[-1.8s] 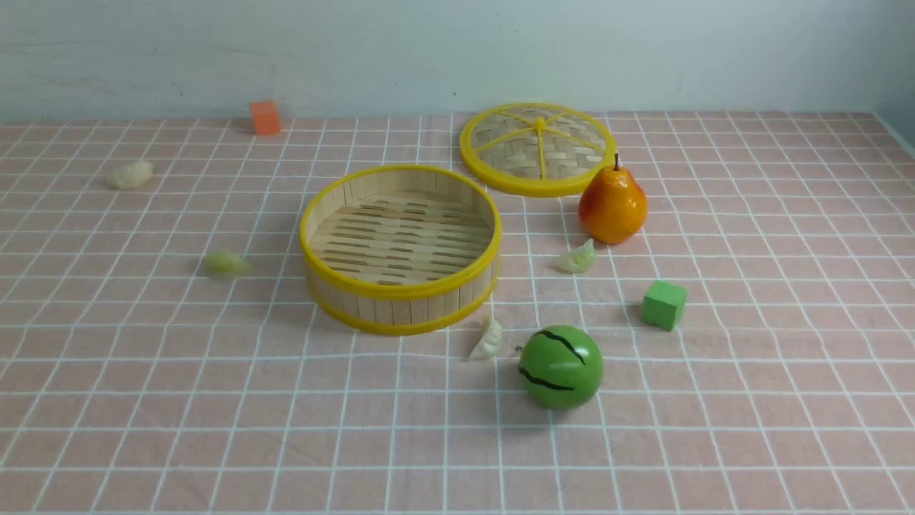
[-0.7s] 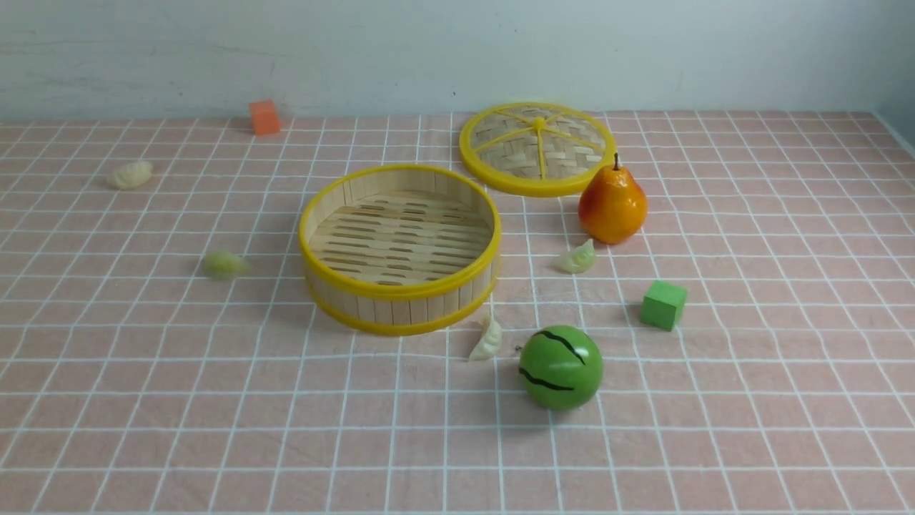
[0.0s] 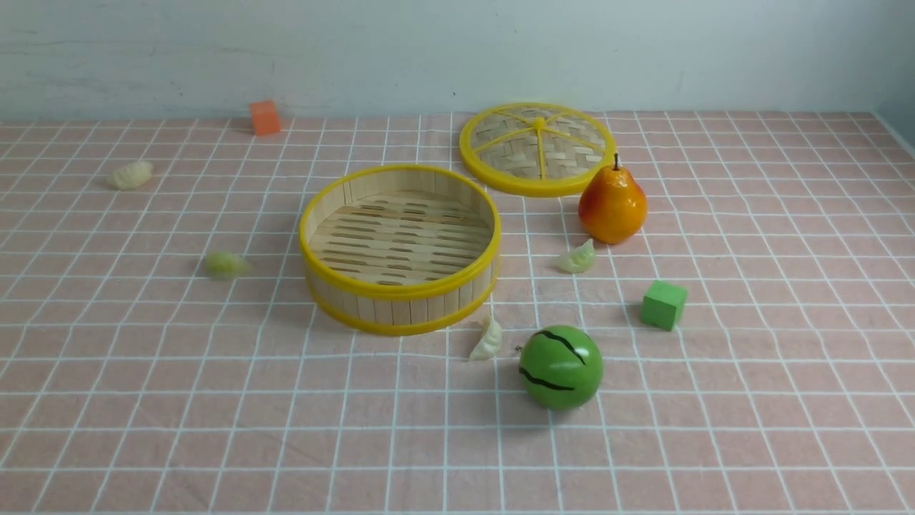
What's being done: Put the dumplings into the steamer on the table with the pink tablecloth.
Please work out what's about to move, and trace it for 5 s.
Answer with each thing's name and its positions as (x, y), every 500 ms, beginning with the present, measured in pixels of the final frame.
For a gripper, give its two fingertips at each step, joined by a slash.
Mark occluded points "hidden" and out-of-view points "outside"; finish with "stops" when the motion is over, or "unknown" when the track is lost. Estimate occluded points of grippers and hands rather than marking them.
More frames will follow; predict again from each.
white dumpling: (130, 175) (130, 175) (130, 175) (128, 175) (127, 175) (116, 177) (96, 183) (69, 197) (81, 203) (110, 194) (149, 125)
pale green dumpling: (224, 265) (224, 265) (224, 265) (223, 265) (221, 266) (212, 269) (193, 276) (164, 292) stops
pale green dumpling: (578, 259) (578, 259) (578, 259) (578, 259) (578, 259) (571, 260) (556, 262) (534, 269) stops
white dumpling: (488, 340) (488, 340) (488, 340) (487, 341) (486, 342) (479, 344) (465, 350) (443, 363) stops
yellow-rimmed bamboo steamer: (400, 248) (400, 248) (400, 248) (399, 248) (398, 249) (390, 251) (372, 256) (347, 269) stops
green toy watermelon: (560, 366) (560, 366) (560, 366) (560, 367) (559, 369) (552, 371) (538, 377) (518, 390) stops
robot's left gripper: outside outside outside outside (24, 59)/(24, 59) (113, 71)/(114, 71) (91, 134)/(144, 126) (1, 191)/(47, 170) (59, 192)/(75, 187) (97, 189)/(103, 186) (179, 94)/(186, 93)

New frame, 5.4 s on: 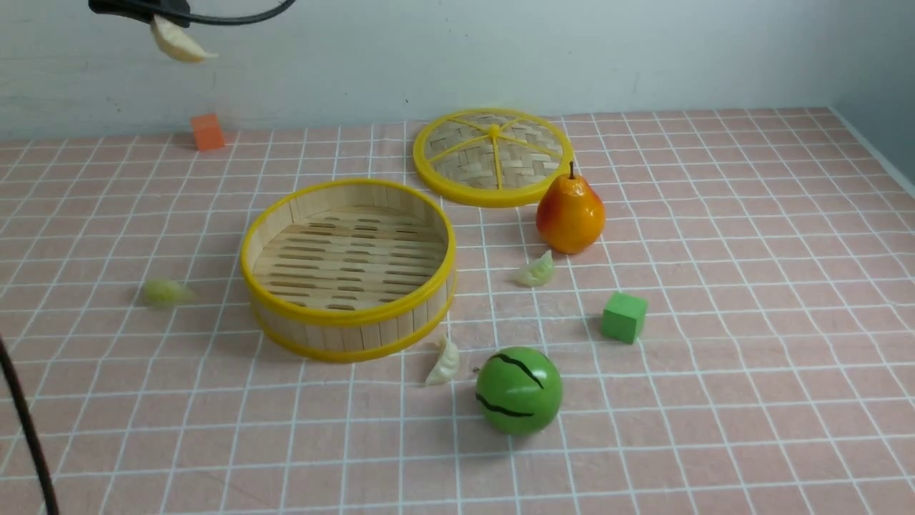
white dumpling: (180, 42) (288, 188) (327, 242) (317, 252) (331, 251) (352, 249) (352, 249) (352, 249) (352, 249) hidden hidden
pale green dumpling: (166, 292) (168, 291) (166, 292) (166, 292) (166, 292) (166, 292) (165, 291) (165, 289) (172, 254) hidden (353, 286)
yellow-rimmed bamboo steamer: (349, 269) (350, 269) (348, 269) (349, 269) (363, 268) (384, 266) stops
robot's left gripper: (181, 9)/(189, 7) (322, 172)/(329, 171) (336, 217)/(348, 215) (290, 169)/(323, 165) (236, 251)/(236, 251) (235, 224)/(235, 224) (136, 265)/(189, 242) (168, 292)/(181, 287) (167, 252)/(181, 248) (318, 241)/(331, 238) (369, 281)/(382, 280)

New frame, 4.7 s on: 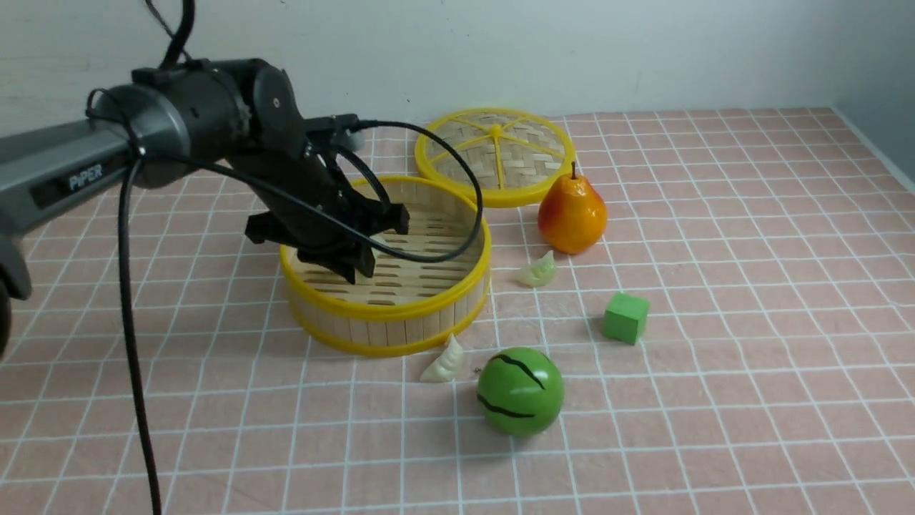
white dumpling: hidden hidden (363, 249) (363, 249) (363, 249) (369, 250) (395, 254) (403, 256) (412, 256) stops
pale green dumpling: hidden (353, 286) (358, 283) (360, 282) (360, 282) (366, 283) (391, 288) (399, 289) (408, 289) stops
pale green dumpling: (536, 270) (536, 270) (536, 270) (536, 270) (536, 270) (542, 273) (570, 282) (579, 285) (588, 287) stops
white dumpling: (445, 362) (445, 362) (445, 362) (445, 362) (445, 362) (450, 364) (473, 373) (482, 375) (489, 378) stops
yellow-rimmed bamboo steamer: (386, 266) (386, 266) (386, 266) (386, 266) (386, 266) (392, 267) (417, 272) (426, 274) (435, 275) stops
green toy watermelon: (520, 391) (520, 391) (519, 391) (519, 391) (519, 391) (525, 393) (552, 406) (561, 411) (570, 414) (576, 417) (570, 413)
robot's left gripper: (363, 266)/(375, 265) (355, 280)/(377, 279) (339, 224)/(381, 225) outside outside (43, 330)/(43, 330) (71, 318)/(71, 318) (84, 310)/(84, 310) (80, 335)/(80, 335) (87, 319)/(87, 319) (99, 307)/(99, 307)
robot's right gripper: outside outside outside (889, 435)/(906, 433) (723, 432)/(735, 424) (690, 367)/(701, 359) (679, 375)/(690, 367) (690, 366)/(700, 357) (681, 351)/(692, 341) (675, 341)/(687, 331) (651, 347)/(668, 337)

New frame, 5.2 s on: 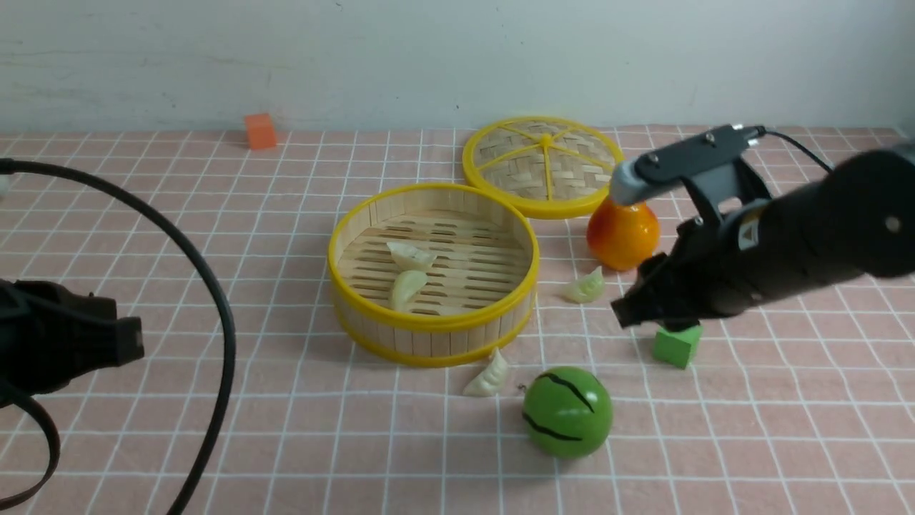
pale green dumpling: (586, 286) (586, 286) (587, 285) (568, 277) (506, 264) (470, 255) stops
white dumpling: (488, 376) (488, 376) (488, 376) (488, 376) (488, 376) (488, 376) (488, 378) (490, 380) (483, 378) (477, 374) (469, 368)
robot's left gripper: (107, 312)/(108, 312) (112, 321)/(113, 321) (116, 323)/(118, 323) (117, 324)/(120, 323) (116, 324)/(121, 324) stops
robot's right gripper: (629, 308)/(657, 295) (587, 248)/(634, 257) (566, 280)/(598, 284) (568, 206)/(587, 205) (463, 251)/(488, 243) (469, 189)/(525, 171) (473, 356)/(518, 348) (464, 384)/(499, 375) (492, 361)/(492, 361) (470, 384)/(504, 368) (481, 382)/(494, 375)

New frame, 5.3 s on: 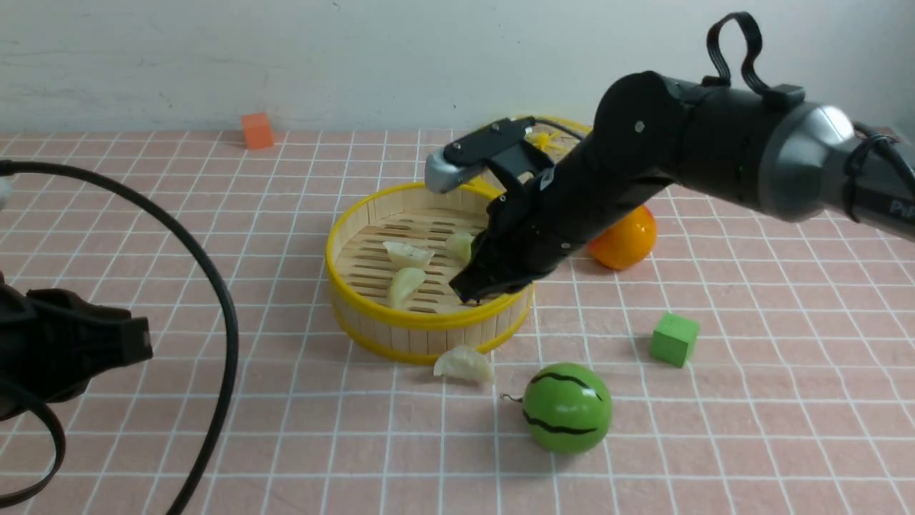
white dumpling: (463, 365) (462, 373) (462, 378) (457, 381) (445, 318) (440, 293) stops
robot's left gripper: (117, 326)/(128, 324) (118, 326)/(131, 324) (120, 325)/(134, 323) (118, 328)/(134, 326) (119, 328)/(135, 326) (118, 329)/(137, 326) (118, 329)/(138, 325) (117, 329)/(138, 325) (116, 329)/(140, 325) (116, 329)/(140, 326) (124, 339)/(149, 335)
robot's right gripper: (471, 303)/(472, 302) (463, 319)/(479, 304) (448, 393)/(469, 367) (454, 394)/(466, 379) (418, 243)/(432, 229) (432, 307)/(458, 278) (497, 107)/(531, 68) (902, 137)/(902, 137) (826, 467)/(827, 467) outside outside

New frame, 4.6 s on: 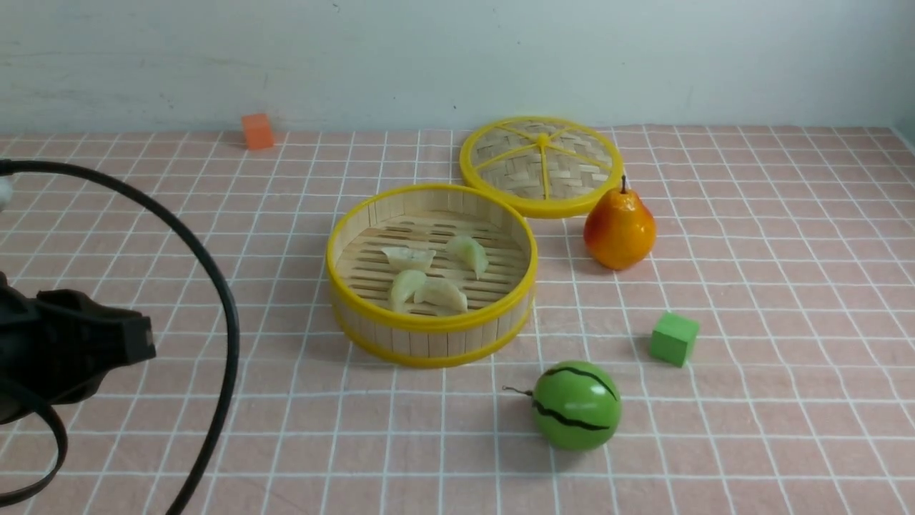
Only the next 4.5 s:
robot's left gripper: (116, 329)/(140, 325) (128, 343)/(153, 339) (136, 350)/(162, 346) outside outside outside outside stops

